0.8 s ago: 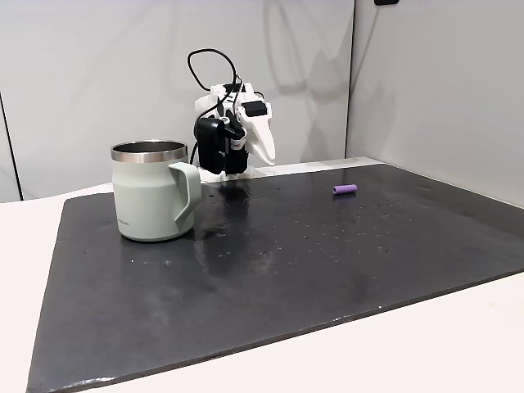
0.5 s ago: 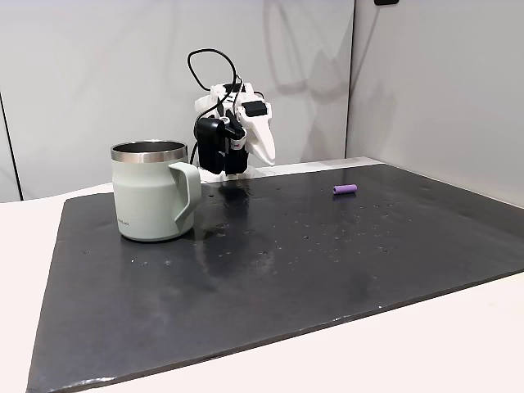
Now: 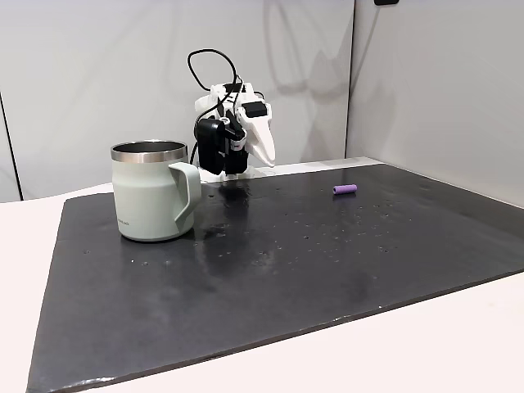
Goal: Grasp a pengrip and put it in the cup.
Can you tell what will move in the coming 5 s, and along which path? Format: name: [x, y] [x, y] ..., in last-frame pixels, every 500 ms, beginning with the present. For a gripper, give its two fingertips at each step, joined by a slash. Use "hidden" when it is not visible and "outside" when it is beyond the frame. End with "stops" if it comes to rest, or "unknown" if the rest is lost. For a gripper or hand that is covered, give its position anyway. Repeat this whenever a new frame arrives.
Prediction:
purple pen grip: [345, 189] [345, 189] [345, 189] [345, 189] [345, 189] [345, 189] [345, 189] [346, 190] [348, 191] [357, 174] [360, 137]
white robot gripper: [273, 161]/[273, 167] [291, 122]/[290, 128] [316, 117]/[309, 122] [341, 112]/[328, 117] [348, 141]/[333, 138] [347, 175]/[333, 164] [351, 191]/[337, 178] [354, 200]/[340, 186] [350, 198]/[342, 189] [355, 177]/[352, 172] [358, 140]/[354, 135]

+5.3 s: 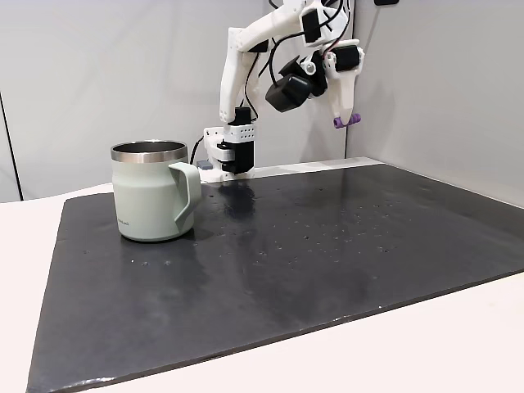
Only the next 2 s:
purple pen grip: [347, 120] [319, 90] [247, 75] [170, 62] [142, 66]
white robot gripper: [345, 124]/[341, 120] [317, 91]/[314, 87] [242, 76]/[243, 73] [164, 62]/[170, 59] [135, 64]/[143, 61]

